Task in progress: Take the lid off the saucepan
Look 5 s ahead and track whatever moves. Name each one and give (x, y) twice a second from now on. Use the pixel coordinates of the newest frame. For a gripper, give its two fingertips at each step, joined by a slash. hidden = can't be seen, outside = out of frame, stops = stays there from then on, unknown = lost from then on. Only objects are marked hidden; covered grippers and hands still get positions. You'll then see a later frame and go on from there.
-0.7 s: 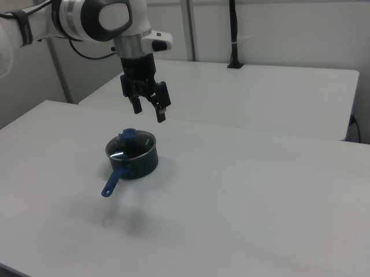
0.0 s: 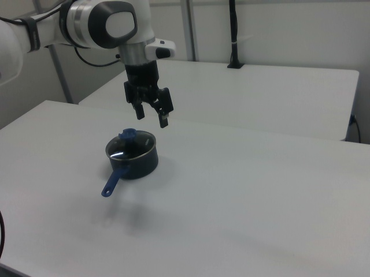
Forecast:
glass lid with blue knob: (131, 144) (131, 144) (131, 144) (131, 144) (131, 144) (130, 144) (132, 143) (144, 139) (182, 170) (192, 189) (198, 205)
gripper: (163, 126)/(142, 119) (163, 124)/(142, 117) (151, 121)/(133, 114) (140, 126)/(124, 120) (137, 132)/(120, 127) (134, 134)/(123, 132) (134, 135)/(122, 132) (148, 127)/(135, 125) (188, 158)/(171, 155) (207, 194)/(191, 191) (209, 201)/(190, 197)

